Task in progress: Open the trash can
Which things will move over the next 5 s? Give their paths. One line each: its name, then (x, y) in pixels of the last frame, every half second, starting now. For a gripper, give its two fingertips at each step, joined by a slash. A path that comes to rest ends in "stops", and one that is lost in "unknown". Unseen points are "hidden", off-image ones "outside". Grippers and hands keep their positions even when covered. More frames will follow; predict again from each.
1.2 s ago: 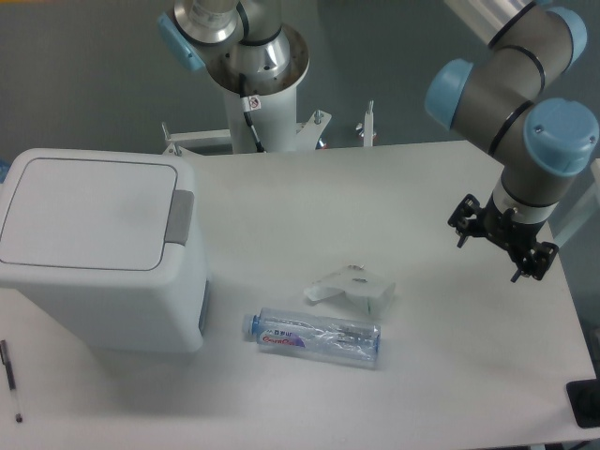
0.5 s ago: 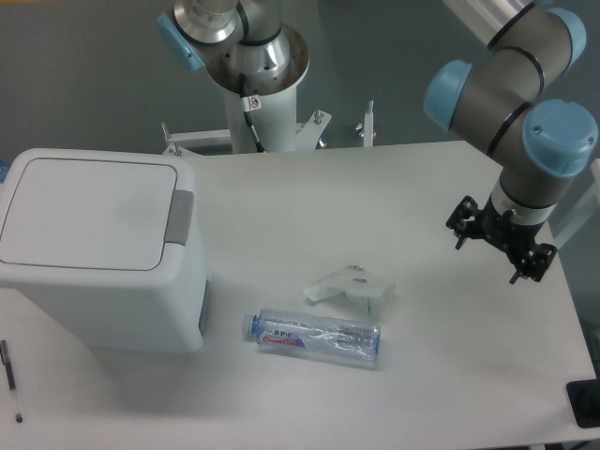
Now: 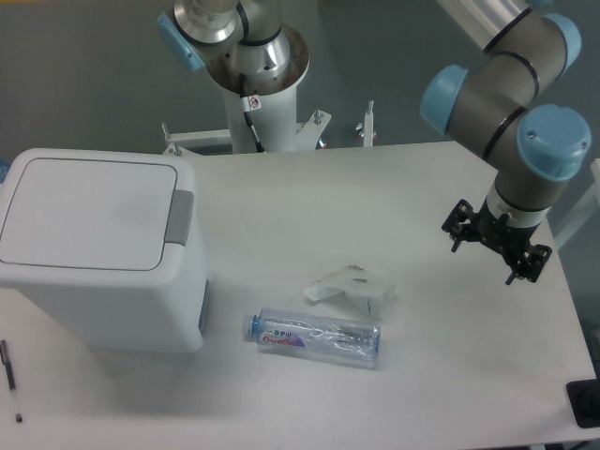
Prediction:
gripper: (508, 277)/(459, 247) (508, 276)/(455, 252) (481, 285)/(425, 264) (414, 275)/(357, 256) (343, 262)/(281, 243) (277, 250)/(212, 229) (259, 239)/(194, 217) (258, 240)/(193, 220) (257, 240)/(193, 220) (255, 238)/(191, 218) (251, 238)/(187, 219)

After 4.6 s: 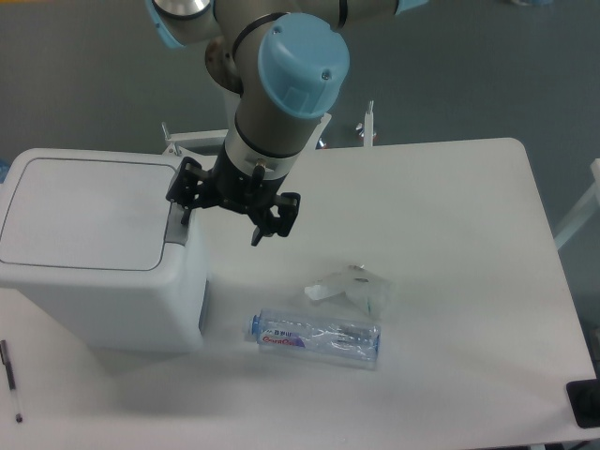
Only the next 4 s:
white trash can lid: (90, 213) (90, 213) (50, 195) (9, 179) stops
gripper: (253, 238)/(189, 218) (251, 238)/(187, 219) (252, 239)/(188, 220) (251, 238)/(187, 220) (286, 239)/(218, 222) (397, 258)/(333, 244) (471, 289)/(411, 266) (499, 283)/(446, 252) (498, 285)/(446, 255)

